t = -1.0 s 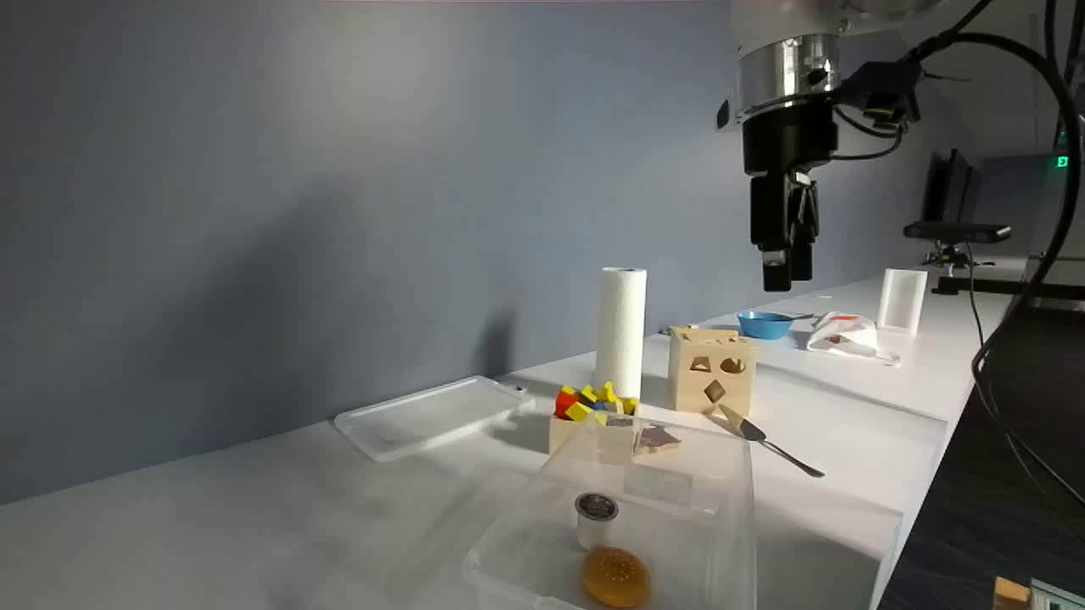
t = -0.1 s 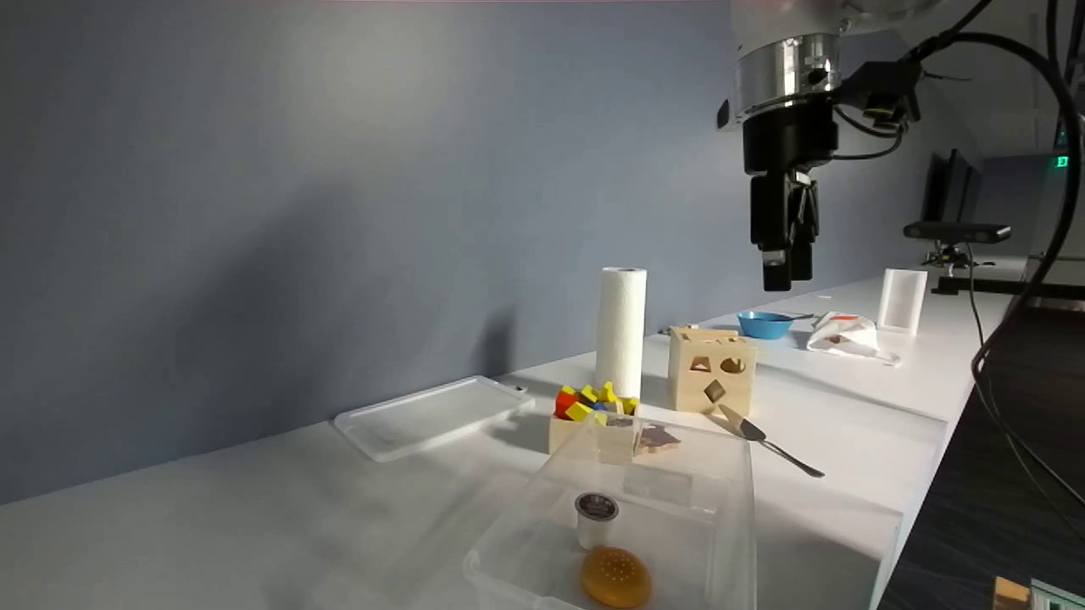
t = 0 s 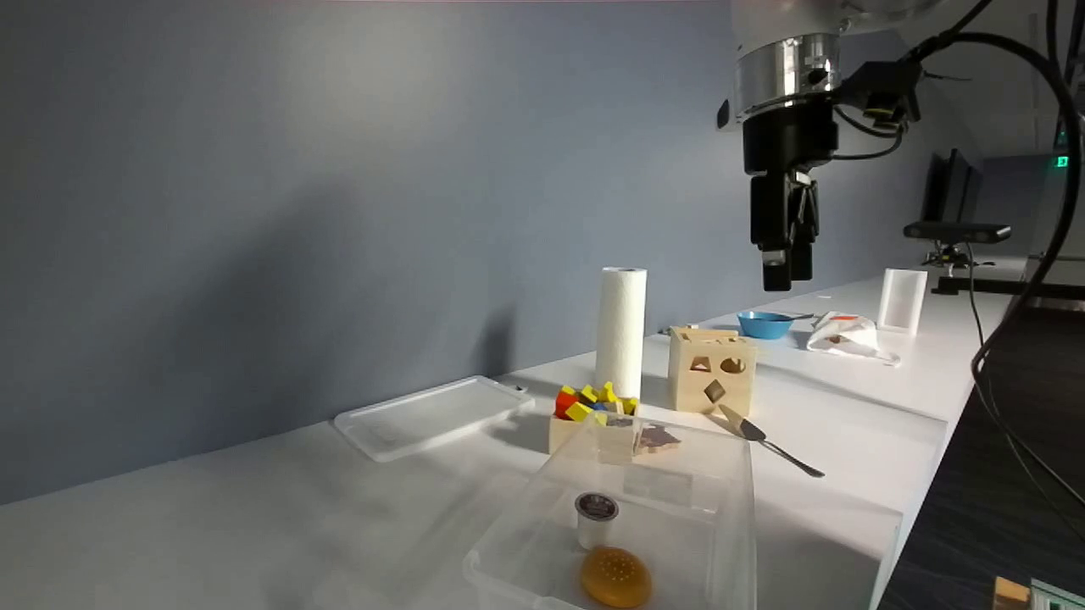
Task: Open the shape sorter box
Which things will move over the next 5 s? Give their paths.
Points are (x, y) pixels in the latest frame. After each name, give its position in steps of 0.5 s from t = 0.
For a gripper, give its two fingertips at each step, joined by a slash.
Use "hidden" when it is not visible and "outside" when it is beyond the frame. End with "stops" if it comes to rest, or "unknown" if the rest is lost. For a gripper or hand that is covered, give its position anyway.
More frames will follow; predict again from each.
gripper: (800, 278)/(777, 289) (755, 276)/(721, 289) (752, 294)/(711, 301) (739, 318)/(718, 317) (704, 321)/(703, 321) (695, 328)/(695, 328) (692, 333)/(692, 332) (698, 337)/(697, 337) (695, 342)/(694, 342) stops

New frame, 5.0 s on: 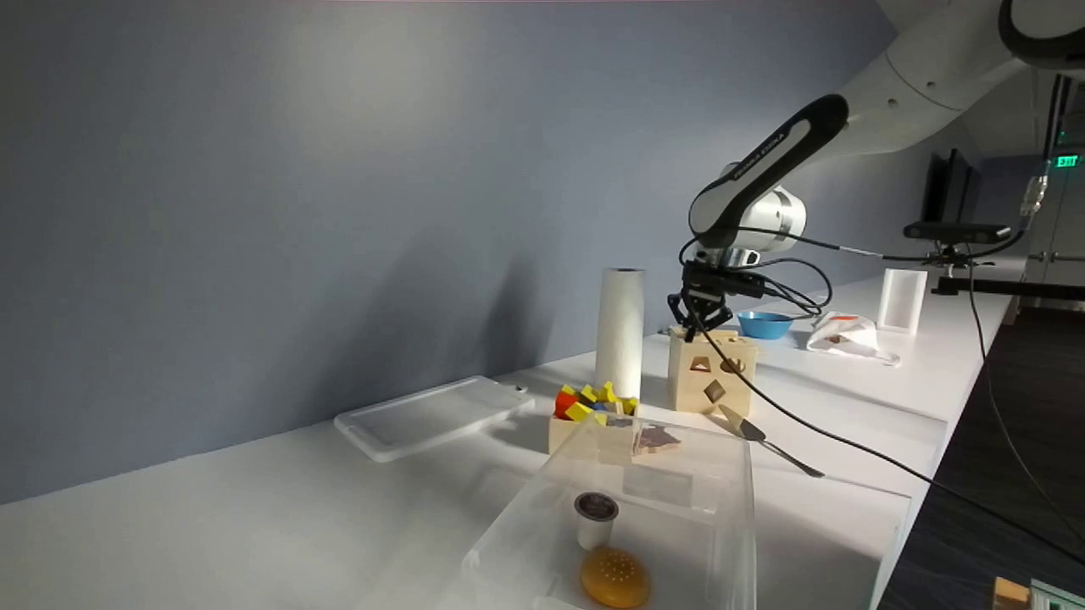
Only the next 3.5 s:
wooden shape sorter lid: (714, 336) (715, 336) (726, 336) (735, 338) stops
gripper: (688, 344)/(688, 344) (687, 349)/(686, 348) (698, 356)/(697, 356) (707, 349)/(707, 349) (705, 343)/(705, 343) (712, 331)/(711, 331) (718, 322)/(706, 324) (698, 311)/(670, 315)

